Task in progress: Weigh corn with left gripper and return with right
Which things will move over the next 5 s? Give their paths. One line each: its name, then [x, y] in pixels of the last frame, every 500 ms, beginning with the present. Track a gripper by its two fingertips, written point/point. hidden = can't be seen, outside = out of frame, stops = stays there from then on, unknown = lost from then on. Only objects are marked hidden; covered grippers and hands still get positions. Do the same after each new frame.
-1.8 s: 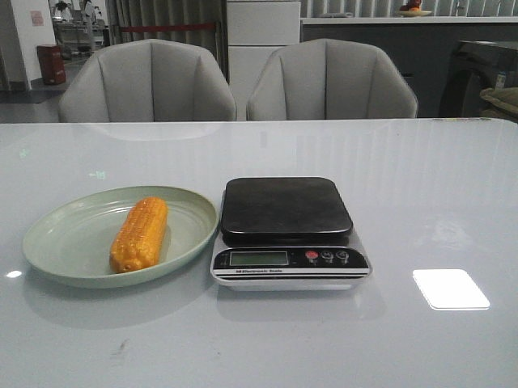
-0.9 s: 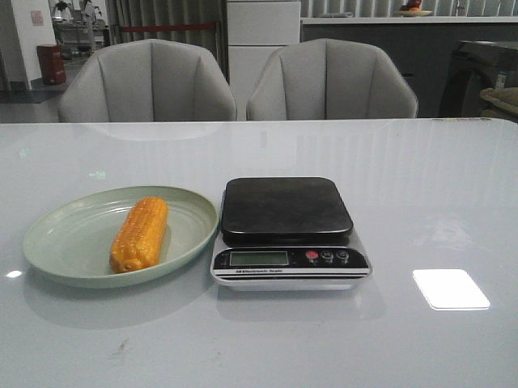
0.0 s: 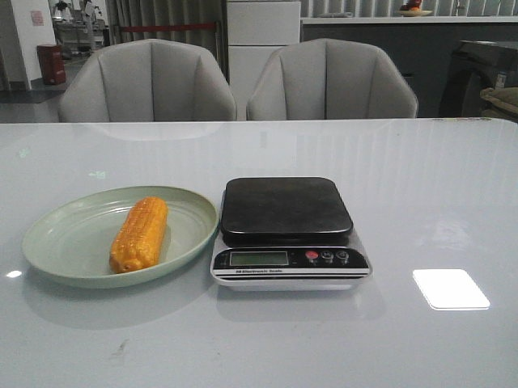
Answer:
orange corn cob: [139, 234] [139, 234] [139, 234] [139, 234] [139, 234] [138, 235] [147, 222] [223, 179] [256, 191] [277, 195] [274, 196]
robot's left gripper: outside outside outside outside [74, 167]/[132, 169] [124, 226]/[175, 231] [144, 234]/[170, 236] [234, 177]/[260, 174] [260, 196]/[294, 189] [277, 194]/[319, 181] [280, 194]/[323, 180]

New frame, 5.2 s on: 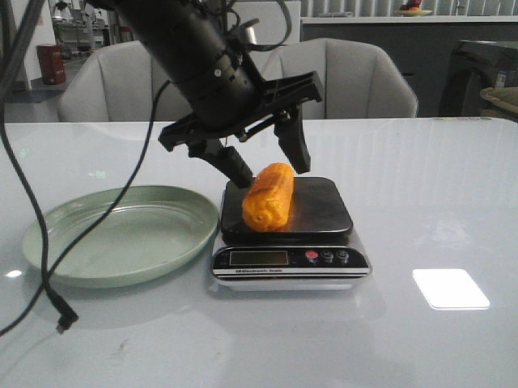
robot's left gripper: [266, 187]/[309, 177] [166, 127]/[213, 118] outside/[45, 93] outside outside outside stops
robot's right gripper: outside outside outside outside outside outside outside outside outside [385, 104]/[455, 110] [260, 97]/[323, 110]

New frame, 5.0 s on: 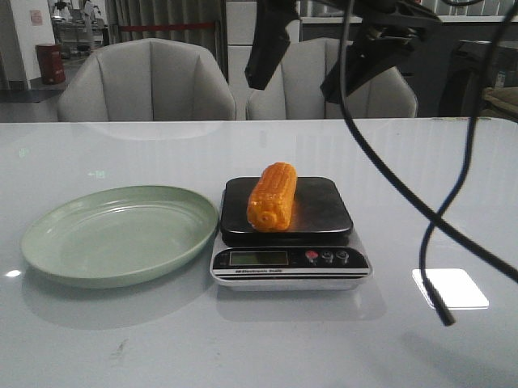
orange corn cob: [273, 197] [273, 197] [262, 181] [207, 176] [139, 222] [124, 236] stops
robot's right gripper: [261, 98]/[323, 110] [243, 161]/[304, 170] [252, 224]/[296, 228] [139, 181]/[186, 190] [92, 238]/[144, 249] [90, 194]/[153, 211] [236, 125]/[295, 131] [329, 42]/[388, 46] outside outside outside

